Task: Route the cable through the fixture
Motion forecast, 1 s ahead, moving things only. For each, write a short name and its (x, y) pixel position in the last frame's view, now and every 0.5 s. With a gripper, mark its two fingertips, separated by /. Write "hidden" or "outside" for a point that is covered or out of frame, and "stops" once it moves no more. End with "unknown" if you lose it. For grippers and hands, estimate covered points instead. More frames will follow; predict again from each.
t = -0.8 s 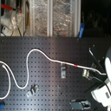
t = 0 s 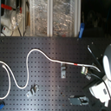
white cable: (33, 70) (32, 69) (30, 69)
robot's right gripper: (98, 42)/(99, 41) (94, 40)/(94, 39) (88, 39)/(89, 38)

